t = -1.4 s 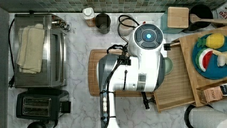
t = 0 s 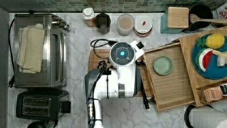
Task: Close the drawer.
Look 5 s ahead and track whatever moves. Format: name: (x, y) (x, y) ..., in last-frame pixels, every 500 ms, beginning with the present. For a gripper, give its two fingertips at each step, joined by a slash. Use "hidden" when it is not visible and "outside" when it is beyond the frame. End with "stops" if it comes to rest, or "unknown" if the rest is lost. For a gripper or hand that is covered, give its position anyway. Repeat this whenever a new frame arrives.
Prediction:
wooden drawer with black handle: (168, 76) (168, 76) (168, 76) (168, 76) (168, 76) (168, 76) (171, 76) (176, 74) (188, 71) (202, 67) (202, 67)
small green bowl: (163, 65) (163, 65) (163, 65) (163, 65) (163, 65) (163, 65) (166, 64) (171, 63) (183, 60) hidden hidden
gripper: (124, 64)/(121, 64) (118, 70)/(114, 71) (122, 72)/(119, 73) (129, 76)/(126, 76) (129, 77)/(126, 78) (135, 84)/(132, 84) (141, 85)/(139, 86) (146, 85)/(144, 86) (160, 81)/(157, 81) (174, 76)/(172, 76) (174, 75)/(172, 76)

